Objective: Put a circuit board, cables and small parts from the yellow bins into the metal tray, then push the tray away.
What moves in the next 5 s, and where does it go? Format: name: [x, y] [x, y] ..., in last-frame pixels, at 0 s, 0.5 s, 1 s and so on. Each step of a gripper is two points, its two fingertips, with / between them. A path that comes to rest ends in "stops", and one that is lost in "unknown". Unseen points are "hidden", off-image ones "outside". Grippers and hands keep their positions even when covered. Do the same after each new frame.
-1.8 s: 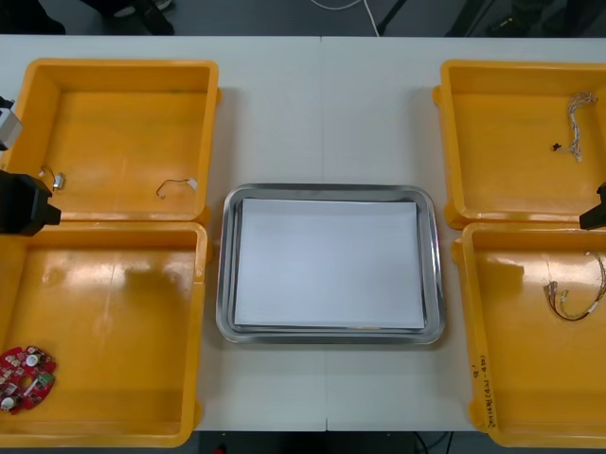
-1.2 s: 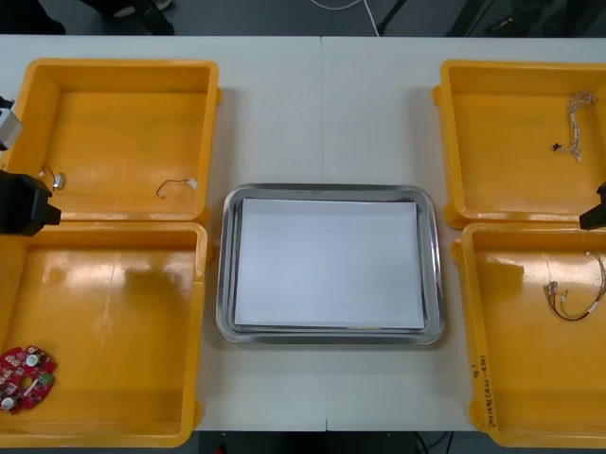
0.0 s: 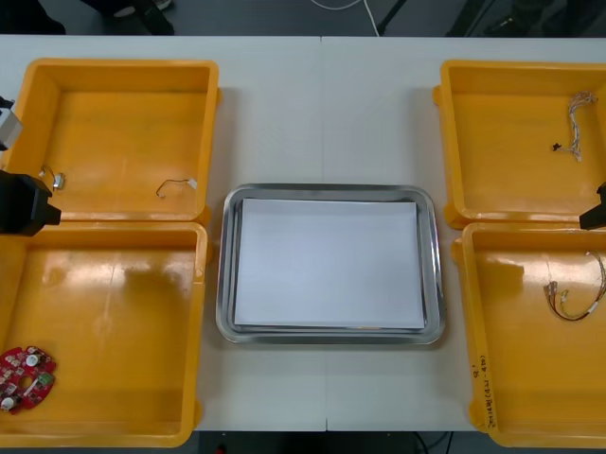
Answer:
left gripper: [47, 197]/[58, 219] [47, 197]/[58, 219] [48, 207]/[59, 229] [48, 207]/[59, 229] [37, 243]/[46, 263] [31, 272]/[42, 289] [30, 296]/[43, 311] [26, 314]/[38, 326] [27, 326]/[41, 337] [32, 338]/[48, 346] [34, 349]/[50, 354]
right gripper: [581, 223]/[599, 196] [581, 223]/[599, 196] [580, 216]/[598, 188] [580, 216]/[598, 188] [593, 237]/[604, 216] outside outside outside outside [588, 292]/[604, 281] [589, 301]/[604, 293]

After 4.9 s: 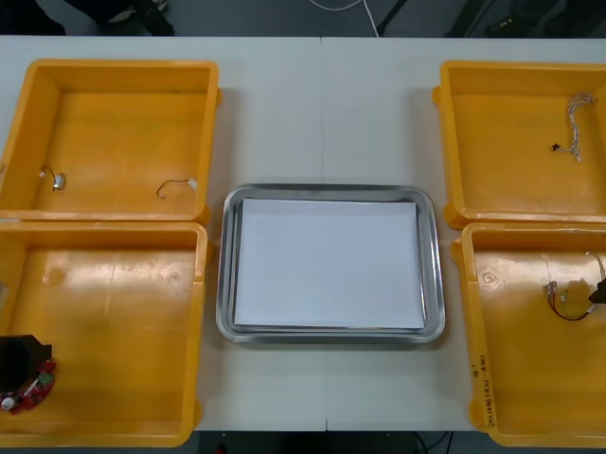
round red circuit board: [24, 379] [24, 379] [24, 381] [24, 381] [25, 384] [28, 379] [47, 362] [73, 341] [90, 332] [87, 330] [84, 329]
red, black and yellow cable: [577, 295] [577, 295] [576, 295] [580, 297] [580, 290] [592, 277] [601, 261] [595, 237] [592, 221] [558, 207] [523, 209]
left gripper: [33, 347]/[49, 353] [36, 357]/[53, 359] [38, 360]/[54, 363] [38, 362]/[52, 366] [37, 364]/[47, 367] [39, 357]/[49, 360] [58, 341]/[67, 343] [84, 319]/[93, 322] [100, 308]/[111, 312] [95, 305]/[115, 313] [86, 303]/[106, 312]
right gripper: [590, 300]/[604, 291] [583, 304]/[601, 302] [581, 305]/[599, 305] [587, 308]/[596, 305] [590, 299]/[596, 295] outside outside outside outside [573, 208]/[578, 202] [537, 208]/[542, 202]

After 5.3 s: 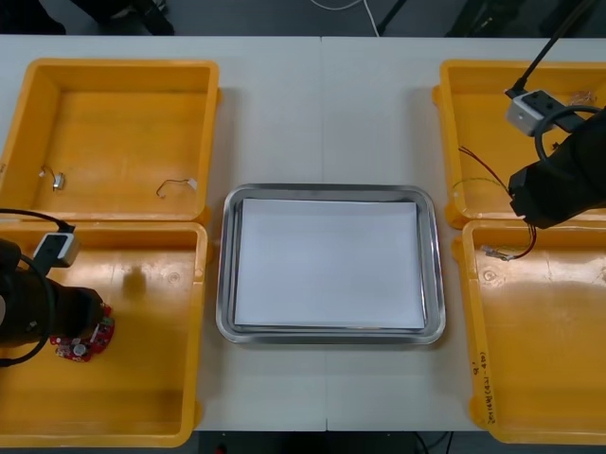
left gripper: [80, 302]/[101, 312] [76, 277]/[93, 293] [69, 262]/[85, 277] [55, 263]/[76, 264] [42, 264]/[68, 251] [45, 280]/[76, 259] [48, 296]/[84, 268] [55, 311]/[95, 278] [73, 326]/[109, 298] [81, 331]/[114, 306] [87, 328]/[113, 308]

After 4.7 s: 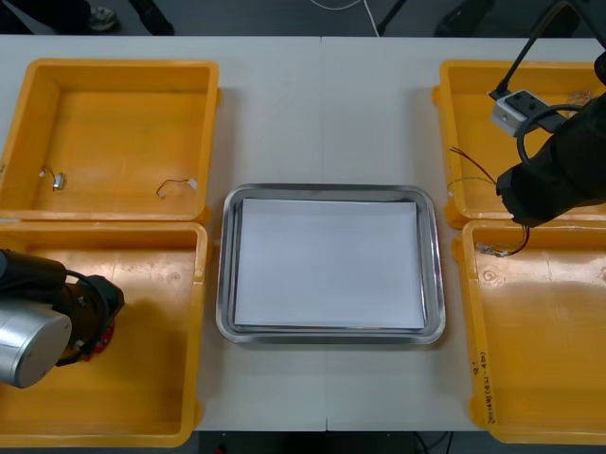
round red circuit board: [82, 329] [84, 328] [84, 327] [77, 328] [64, 328] [28, 321] [36, 296] [112, 259] [176, 250] hidden hidden
left gripper: [82, 331]/[115, 306] [90, 325]/[112, 309] [95, 321]/[108, 310] [88, 321]/[101, 311] [76, 319]/[88, 311] [42, 313]/[54, 307] [53, 287]/[62, 289] [129, 262]/[135, 268] [192, 253]/[199, 259] [243, 262]/[250, 268] [281, 275]/[288, 282]

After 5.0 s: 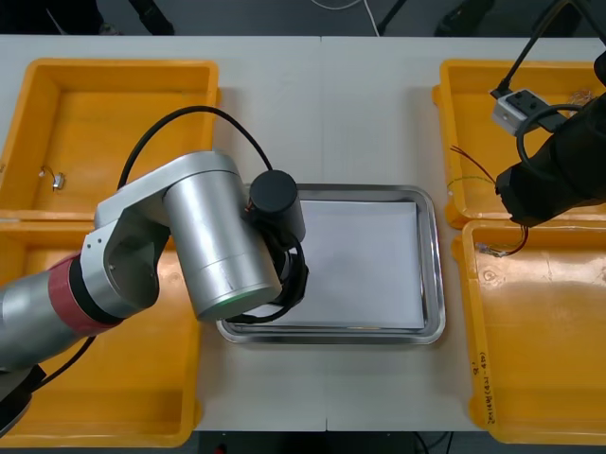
red, black and yellow cable: [494, 210] [494, 210] [494, 210] [494, 210] [493, 210] [487, 213] [480, 215] [456, 229] [404, 260] [382, 273] [375, 284]
left gripper: [281, 275]/[288, 282] [285, 288]/[291, 295] [286, 297]/[292, 304] [283, 300]/[290, 307] [278, 294]/[290, 310] [274, 286]/[288, 305] [271, 277]/[286, 301] [253, 257]/[267, 281] [214, 219]/[223, 240] [155, 201]/[166, 225] [99, 195]/[111, 219]
right gripper: [507, 206]/[511, 201] [507, 206]/[511, 201] [507, 206]/[511, 201] [507, 206]/[511, 201] [505, 207]/[510, 201] [499, 209]/[504, 203] [492, 211]/[497, 206] [470, 227]/[475, 221] [423, 262]/[428, 256] [400, 271]/[404, 266] [392, 280]/[396, 275]

